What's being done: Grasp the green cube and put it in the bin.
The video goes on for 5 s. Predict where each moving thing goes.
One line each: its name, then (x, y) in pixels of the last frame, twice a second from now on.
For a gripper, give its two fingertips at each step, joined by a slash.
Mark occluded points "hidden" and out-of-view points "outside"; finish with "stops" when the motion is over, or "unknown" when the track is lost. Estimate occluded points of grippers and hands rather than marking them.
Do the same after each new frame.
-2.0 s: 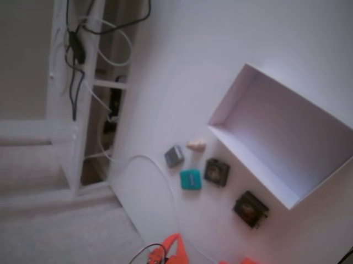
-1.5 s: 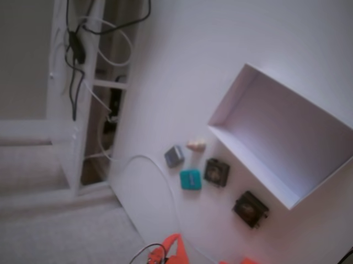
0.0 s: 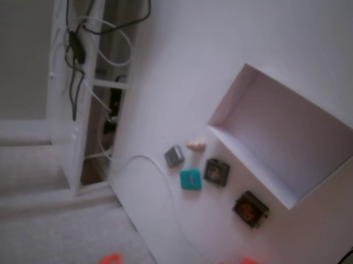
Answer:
orange gripper: (116, 255)/(120, 256) (43, 230)/(112, 234) (15, 186)/(108, 200) (73, 160)/(142, 194) (118, 157)/(169, 201) (149, 153)/(190, 201) (168, 150)/(202, 197) (169, 153)/(202, 199) (175, 158)/(202, 200) (182, 162)/(203, 198) (190, 165)/(204, 196)

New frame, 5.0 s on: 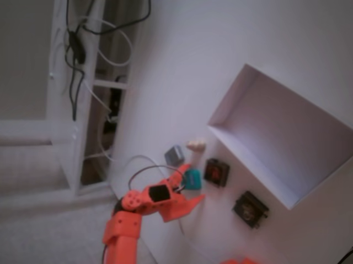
green cube: (191, 180) (191, 180) (191, 180) (191, 179) (188, 179) (175, 174) (169, 163) (210, 138) (260, 125) (272, 126) (283, 126)
orange gripper: (190, 165)/(204, 196) (187, 164)/(202, 193) (187, 165)/(200, 190) (188, 168)/(198, 189) (185, 167)/(195, 188) (171, 163)/(182, 184) (165, 151)/(177, 174) (212, 121)/(217, 156) (249, 108)/(252, 146) (171, 126)/(209, 156) (93, 143)/(166, 166)

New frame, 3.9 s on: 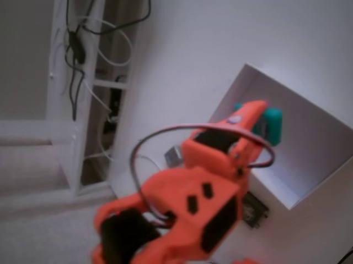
green cube: (258, 125) (269, 125) (281, 126) (287, 127) stops
orange gripper: (265, 104)/(260, 144) (186, 122)/(217, 154) (108, 140)/(174, 164) (42, 212)/(127, 208) (63, 254)/(143, 231) (100, 244)/(169, 231) (122, 231)/(181, 232) (178, 230)/(181, 232) stops

